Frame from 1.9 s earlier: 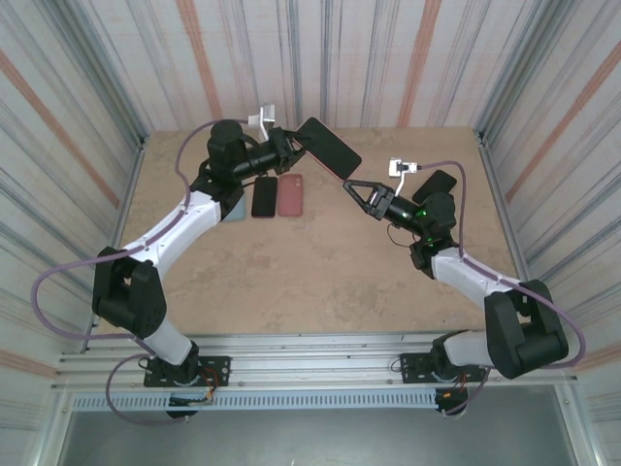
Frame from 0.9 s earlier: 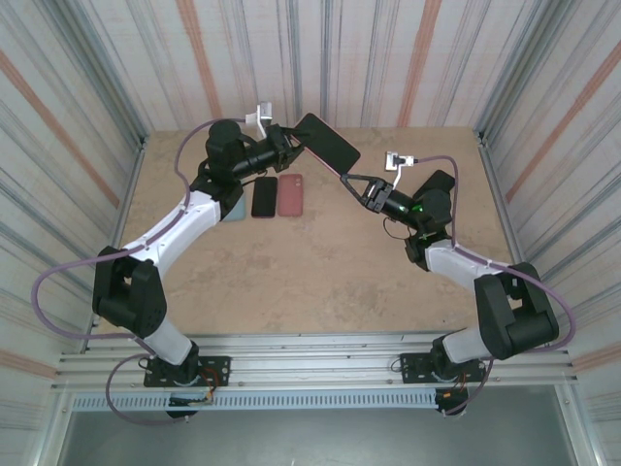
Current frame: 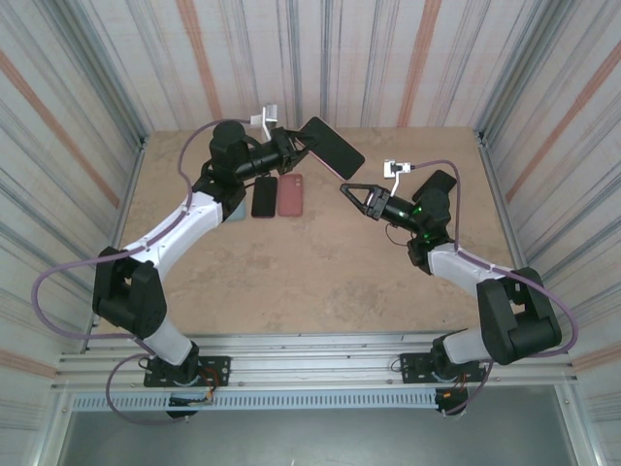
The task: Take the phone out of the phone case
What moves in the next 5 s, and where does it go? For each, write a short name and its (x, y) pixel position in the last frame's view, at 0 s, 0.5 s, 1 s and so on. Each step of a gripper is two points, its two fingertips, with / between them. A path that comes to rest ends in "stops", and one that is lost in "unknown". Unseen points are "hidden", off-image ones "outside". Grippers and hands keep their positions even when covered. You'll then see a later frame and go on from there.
black smartphone: (331, 149) (331, 149) (333, 149) (332, 147) (332, 150) (333, 154) (321, 180) (313, 194) (306, 206) (303, 209) (301, 209)
pink phone case: (331, 149) (331, 149) (332, 149) (331, 148) (331, 151) (332, 155) (321, 180) (313, 193) (306, 205) (303, 208) (301, 208)
robot's left gripper: (318, 139)/(318, 137) (317, 138)/(318, 137) (318, 140)/(318, 138) (318, 139)/(318, 137) (325, 140)/(325, 137) (319, 144)/(320, 142) (315, 165)/(316, 167) (305, 184)/(305, 187) (302, 194)/(302, 196) stops
robot's right gripper: (341, 187)/(343, 187) (339, 186)/(339, 185) (339, 180)/(339, 180) (340, 177)/(340, 177) (343, 178)/(344, 177) (351, 182)/(354, 181) (344, 210)/(348, 199) (327, 232)/(328, 220) (321, 236)/(321, 228) (317, 238)/(316, 231) (316, 239)/(316, 234)

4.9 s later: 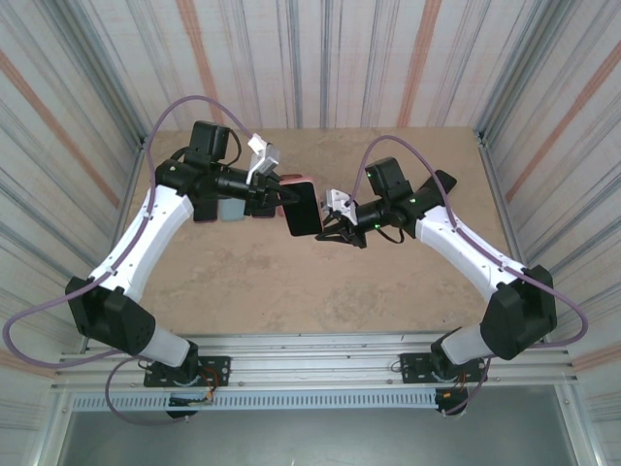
black smartphone: (302, 209) (300, 211) (299, 213) (297, 216) (299, 217) (306, 209) (313, 187) (315, 183) (317, 178) (318, 173) (320, 180)
pink phone case: (302, 208) (300, 210) (299, 212) (297, 214) (299, 215) (306, 208) (313, 187) (315, 183) (317, 178) (318, 174) (320, 182)
robot's left gripper: (298, 196)/(298, 199) (297, 198)/(297, 201) (296, 200)/(295, 202) (295, 203)/(295, 205) (297, 203)/(296, 206) (302, 197)/(302, 199) (305, 172)/(306, 172) (305, 158)/(306, 157) (304, 157)/(305, 155) (303, 161)/(304, 157) (301, 175)/(305, 159)
robot's right gripper: (317, 239)/(316, 233) (315, 240)/(314, 237) (316, 241)/(315, 237) (315, 241)/(315, 237) (312, 237)/(312, 231) (315, 225)/(316, 217) (324, 203)/(326, 198) (329, 186)/(330, 186) (332, 179)/(332, 180) (333, 182)/(332, 182) (334, 187)/(334, 188)

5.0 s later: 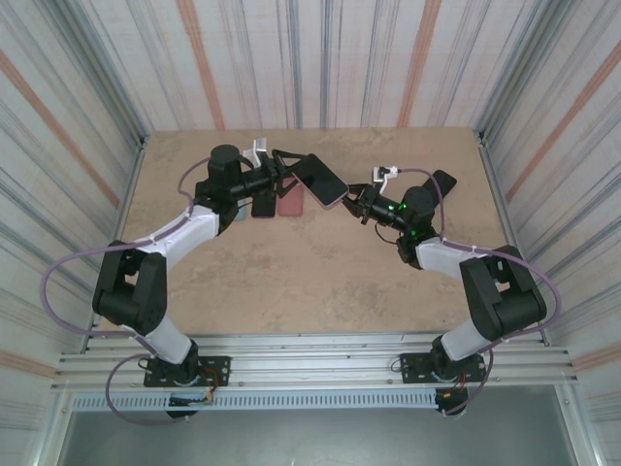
black smartphone: (320, 180) (322, 177) (324, 174) (326, 172) (325, 172) (324, 172) (323, 171) (321, 169) (322, 167) (334, 170) (332, 175)
pink phone case: (320, 182) (322, 179) (324, 176) (326, 174) (325, 174) (324, 174) (323, 173) (321, 171) (321, 170) (331, 174) (343, 177)
robot's left gripper: (302, 175)/(305, 159) (311, 199)/(316, 182) (329, 199)/(331, 183) (332, 202)/(334, 187) (331, 202)/(332, 187) (326, 199)/(327, 185) (322, 197)/(321, 183) (322, 189)/(321, 180) (323, 184)/(323, 182) (338, 190)/(338, 188) (329, 190)/(329, 188)
robot's right gripper: (334, 187)/(334, 188) (338, 184)/(338, 185) (336, 183)/(337, 184) (336, 183)/(337, 184) (335, 183)/(335, 184) (334, 183)/(334, 184) (333, 182)/(333, 183) (329, 182)/(329, 183) (329, 180)/(329, 181) (338, 188)/(339, 189) (368, 186)/(368, 188)

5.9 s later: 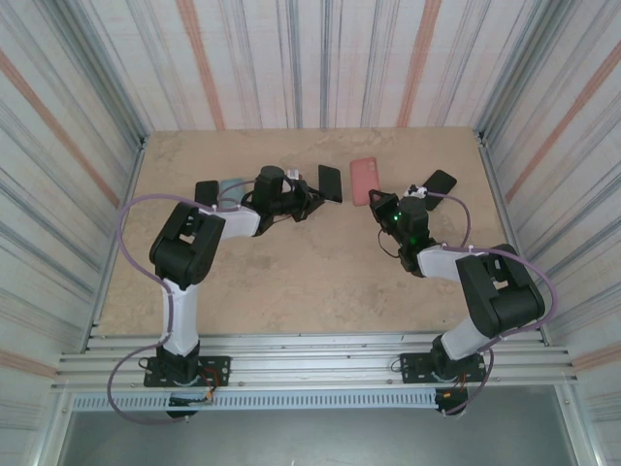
black smartphone: (330, 183) (326, 186) (323, 189) (322, 193) stops
pink phone case: (365, 182) (362, 186) (360, 190) (355, 191) (349, 194) stops
robot's left gripper: (326, 197)/(327, 196) (322, 202)/(323, 200) (318, 205)/(321, 198) (313, 212)/(319, 203) (308, 208)/(318, 197) (307, 202)/(317, 191) (306, 197)/(317, 186) (305, 191)/(318, 179) (314, 192)/(331, 178) stops
robot's right gripper: (371, 192)/(372, 193) (368, 196)/(368, 197) (366, 200)/(367, 201) (362, 199)/(363, 200) (356, 201)/(357, 203) (351, 200)/(355, 204) (347, 201)/(355, 206) (356, 194)/(377, 203) (414, 182)/(442, 199) (428, 179)/(455, 195) (425, 181)/(450, 197)

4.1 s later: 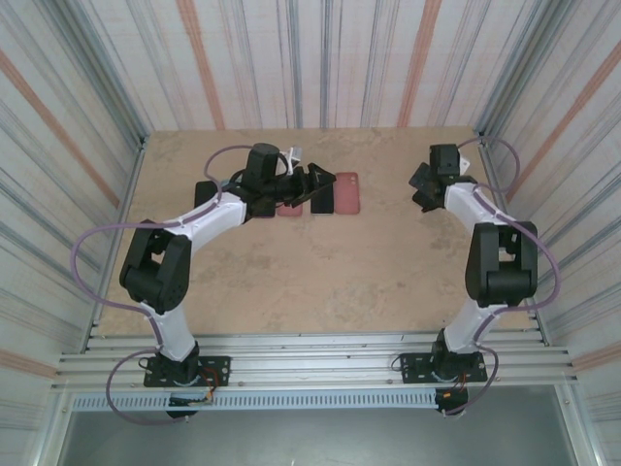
phone in black case: (435, 190) (435, 190) (435, 190) (435, 190) (435, 190) (435, 190) (434, 190) (435, 205) (415, 211) (392, 212) (373, 209)
robot's left gripper: (316, 192)/(333, 179) (317, 191)/(333, 178) (315, 192)/(332, 179) (315, 190)/(333, 178) (316, 189)/(333, 177) (315, 186)/(331, 173) (313, 183)/(329, 170) (314, 181)/(328, 169) (313, 185)/(328, 173) (319, 191)/(333, 180) (343, 188)/(356, 182)
robot's right gripper: (421, 178)/(449, 196) (428, 180)/(455, 196) (425, 180)/(450, 196) (425, 179)/(451, 195) (422, 179)/(447, 194) (424, 181)/(447, 195) (425, 184)/(444, 195) (428, 196)/(448, 206) (410, 204)/(433, 212) (376, 208)/(399, 211) (355, 207)/(376, 206)

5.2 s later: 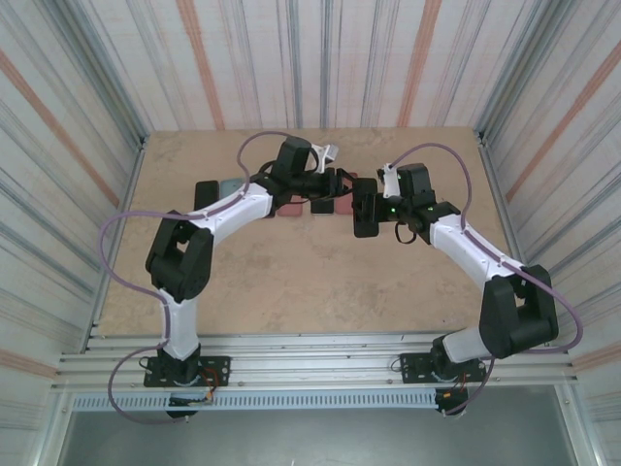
phone in black case: (365, 208) (362, 203) (357, 193) (353, 182) (354, 166) (356, 163) (358, 159) stops
robot's left gripper: (347, 189)/(359, 186) (354, 190)/(359, 189) (356, 189)/(358, 188) (338, 164)/(340, 163) (336, 153)/(337, 151) (339, 144)/(340, 142) stops
robot's right gripper: (354, 205)/(375, 204) (351, 205)/(372, 204) (348, 204)/(373, 202) (363, 209)/(383, 211) (364, 202)/(367, 204) (360, 196)/(361, 197) (355, 195)/(356, 195) (359, 193)/(359, 193) (361, 189)/(362, 190) stops

